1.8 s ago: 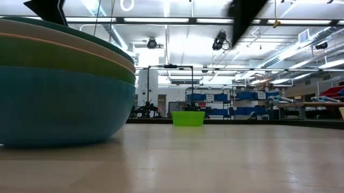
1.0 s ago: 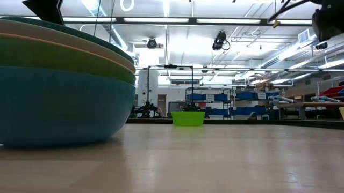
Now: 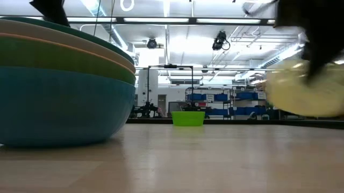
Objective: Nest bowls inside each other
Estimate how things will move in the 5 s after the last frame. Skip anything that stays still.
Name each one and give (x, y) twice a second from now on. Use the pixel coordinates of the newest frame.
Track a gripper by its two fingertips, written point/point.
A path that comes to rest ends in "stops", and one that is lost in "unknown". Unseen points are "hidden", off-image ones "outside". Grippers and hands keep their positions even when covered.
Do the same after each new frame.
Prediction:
stack of colored bowls: (61, 84) (61, 84) (54, 83) (48, 83) stops
translucent yellow bowl: (307, 88) (181, 48) (117, 35) (136, 68) (161, 103) (169, 121) (169, 121) (169, 121) (177, 120) (170, 86) (137, 23)
robot's left gripper: (72, 34)/(72, 35) (87, 9)/(89, 7) (85, 7)/(87, 4) (85, 7)/(87, 4) (85, 7)/(87, 4) (85, 7)/(87, 4) (85, 7)/(87, 4) (85, 7)/(87, 4) (85, 7)/(87, 4) (85, 7)/(87, 4) (89, 4)/(92, 1)
robot's right gripper: (303, 84)/(303, 84) outside (92, 13)/(92, 14) outside (114, 14)/(114, 14) (174, 58)/(174, 59) (188, 87)/(183, 93) (181, 129)/(179, 128) (181, 132)/(181, 132) (174, 113)/(174, 113) outside

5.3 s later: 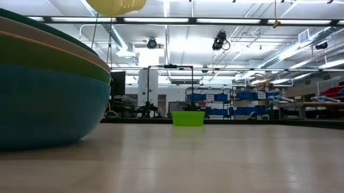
translucent yellow bowl: (116, 4) (86, 9) (57, 25) (46, 31) hidden hidden hidden hidden hidden hidden hidden
robot's left gripper: outside outside outside outside outside (47, 46)/(37, 46) (31, 83)/(16, 85) (29, 99)/(16, 101) (39, 106)/(30, 108) (38, 123)/(34, 126) (52, 114)/(52, 114)
robot's right gripper: outside outside outside outside outside/(104, 10) outside outside outside/(233, 4) stops

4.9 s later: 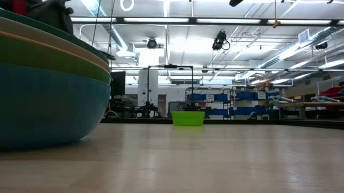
pink bowl: hidden hidden (66, 25) (49, 23) (43, 23) hidden hidden hidden hidden hidden hidden
robot's left gripper: (47, 120)/(47, 120) (82, 66)/(82, 66) (55, 1)/(55, 1) outside outside outside outside outside outside stops
robot's right gripper: outside/(231, 5) outside/(231, 5) (230, 3)/(230, 7) (228, 5)/(228, 9) (228, 5)/(228, 9) (228, 5)/(228, 9) (196, 28)/(199, 29) (172, 101)/(175, 102) (172, 110)/(175, 111) (181, 108)/(184, 108) (182, 115)/(185, 114)

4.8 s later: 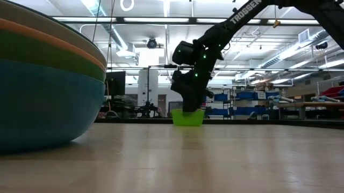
stack of colored bowls: (46, 79) (46, 79) (46, 79) (46, 79) (46, 79) (46, 79) (46, 79) (46, 79) (46, 79) (47, 81) (63, 87)
lime green bowl: (188, 117) (188, 118) (189, 118) (180, 108) (134, 56) (88, 4) hidden hidden hidden hidden hidden
robot's right gripper: (183, 115)/(186, 115) (177, 110)/(180, 110) (173, 109)/(176, 110) (177, 122)/(178, 122) (148, 7)/(148, 7) outside outside outside outside outside outside

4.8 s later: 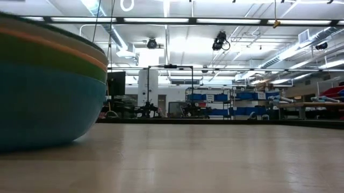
stack of colored bowls: (48, 83) (86, 92) (125, 101) (140, 105) stops
robot's left gripper: outside (75, 97)/(70, 100) (141, 35)/(141, 35) outside outside outside outside (106, 17)/(105, 15) outside outside (84, 8)/(84, 8)
robot's right gripper: outside outside outside outside outside outside outside outside/(246, 7) outside outside outside/(282, 2)

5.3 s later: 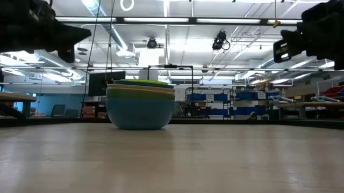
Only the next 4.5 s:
robot's left gripper: (89, 32)/(89, 32) (91, 36)/(91, 36) (91, 33)/(91, 33) (91, 29)/(91, 29) (91, 28)/(91, 28) (91, 28)/(91, 28) (91, 28)/(91, 28) (91, 30)/(91, 30) (94, 44)/(94, 44) (94, 53)/(94, 53)
robot's right gripper: (296, 25)/(283, 31) (302, 11)/(288, 18) (300, 14)/(286, 21) outside outside outside outside outside/(295, 4) (285, 52)/(275, 57) (276, 54)/(269, 60)

